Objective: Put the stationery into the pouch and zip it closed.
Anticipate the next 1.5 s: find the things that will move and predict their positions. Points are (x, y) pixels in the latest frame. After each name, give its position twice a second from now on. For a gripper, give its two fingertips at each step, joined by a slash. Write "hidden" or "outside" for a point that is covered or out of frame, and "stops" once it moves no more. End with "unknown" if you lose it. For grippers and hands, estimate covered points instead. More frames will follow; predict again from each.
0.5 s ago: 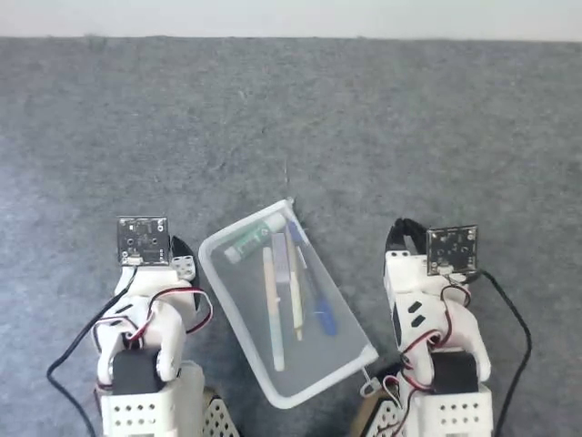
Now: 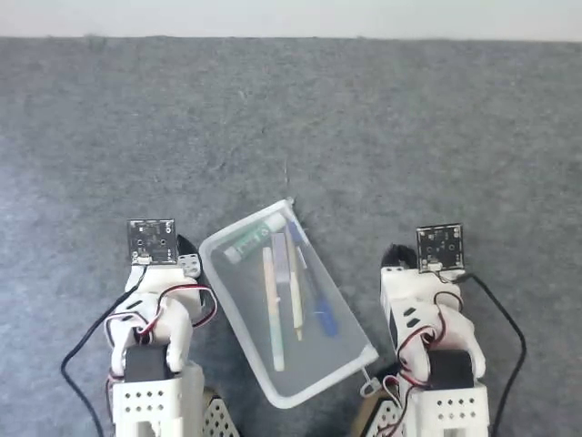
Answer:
left gripper: (178, 235)/(172, 238) (180, 249)/(174, 251) (181, 255)/(175, 257) (183, 261)/(176, 263)
right gripper: (399, 245)/(393, 245) (395, 292)/(389, 296) (394, 295)/(389, 298) (394, 297)/(388, 301)

